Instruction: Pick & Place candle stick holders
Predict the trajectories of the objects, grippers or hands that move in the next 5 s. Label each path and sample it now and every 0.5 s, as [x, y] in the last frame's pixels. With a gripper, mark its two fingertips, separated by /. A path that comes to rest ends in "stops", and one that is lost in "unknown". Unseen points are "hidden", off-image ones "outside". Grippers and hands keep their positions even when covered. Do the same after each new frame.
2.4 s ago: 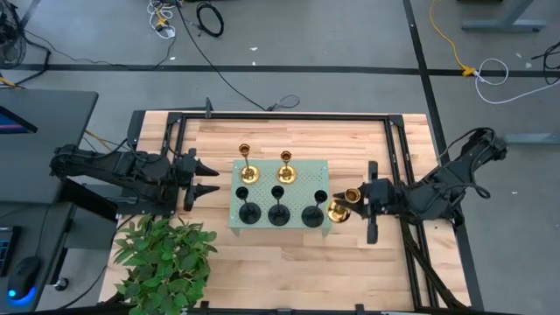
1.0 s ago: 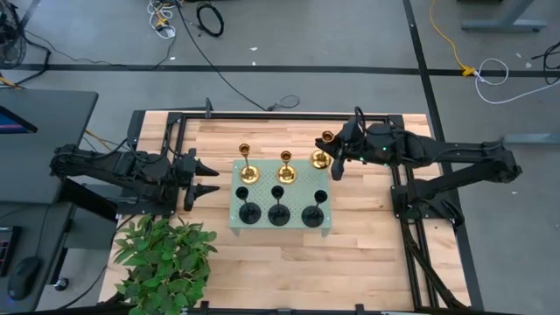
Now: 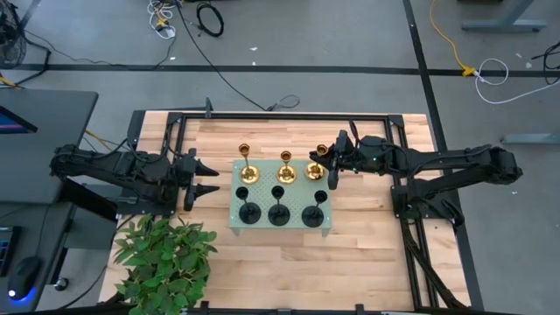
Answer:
robot's right gripper: [309, 155]/[310, 154] [309, 156]/[309, 155] [309, 157]/[309, 156] [309, 158]/[309, 156] [308, 161]/[309, 157] [308, 165]/[310, 155] [309, 166]/[312, 154] [331, 170]/[332, 158] [340, 183]/[340, 171] [353, 188]/[353, 175] [362, 183]/[363, 170]

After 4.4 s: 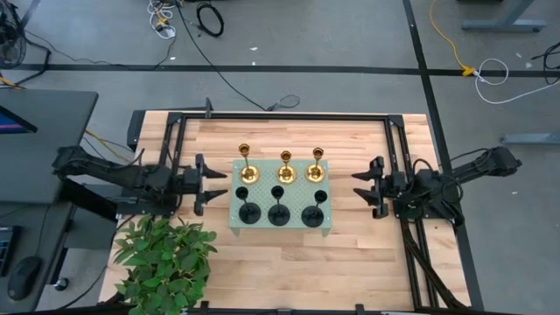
robot's left gripper: [229, 178]/[229, 190] [211, 170]/[211, 182] [217, 173]/[219, 184] [219, 175]/[220, 187] [217, 167]/[220, 178] stops
robot's right gripper: [351, 189]/[351, 176] [360, 177]/[362, 166] [368, 199]/[366, 185] [362, 189]/[364, 176] [359, 185]/[361, 173] [359, 183]/[361, 172] [357, 160]/[363, 151] [359, 151]/[367, 143] stops

